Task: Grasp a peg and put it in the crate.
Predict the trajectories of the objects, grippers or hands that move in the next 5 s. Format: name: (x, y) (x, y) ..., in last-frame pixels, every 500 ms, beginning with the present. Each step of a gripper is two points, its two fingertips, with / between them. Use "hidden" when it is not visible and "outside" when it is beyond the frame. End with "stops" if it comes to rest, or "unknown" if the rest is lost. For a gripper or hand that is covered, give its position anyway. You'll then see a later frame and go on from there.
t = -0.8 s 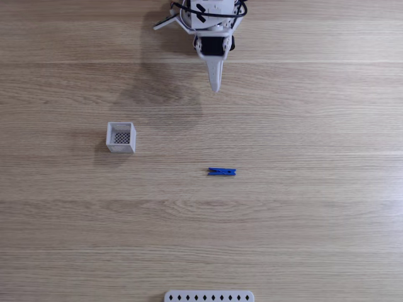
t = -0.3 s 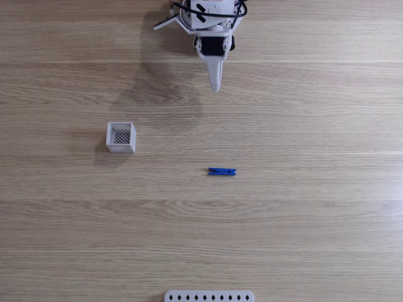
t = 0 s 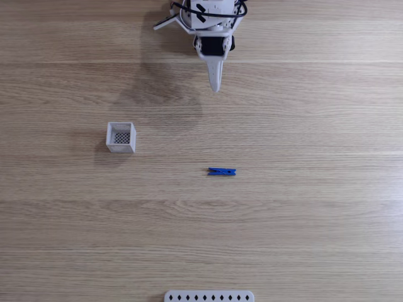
blue clothes peg: (222, 171) (222, 171) (222, 171) (222, 171) (222, 171) (222, 170) (220, 167) (190, 153) (135, 122) (118, 129) (119, 140)
gripper: (217, 91)/(217, 91) (217, 90)/(217, 91) (219, 127)/(219, 128) (232, 161)/(232, 161) (231, 161)/(231, 169) (225, 163)/(224, 175) (225, 165)/(225, 168) (196, 153)/(198, 155) (132, 120)/(135, 121) (120, 129)/(123, 130) (111, 130)/(120, 135)

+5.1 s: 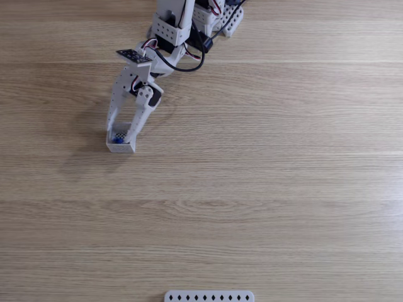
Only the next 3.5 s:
gripper: (111, 130)/(125, 139) (139, 133)/(139, 133) (207, 104)/(207, 104) (214, 92)/(214, 92) stops

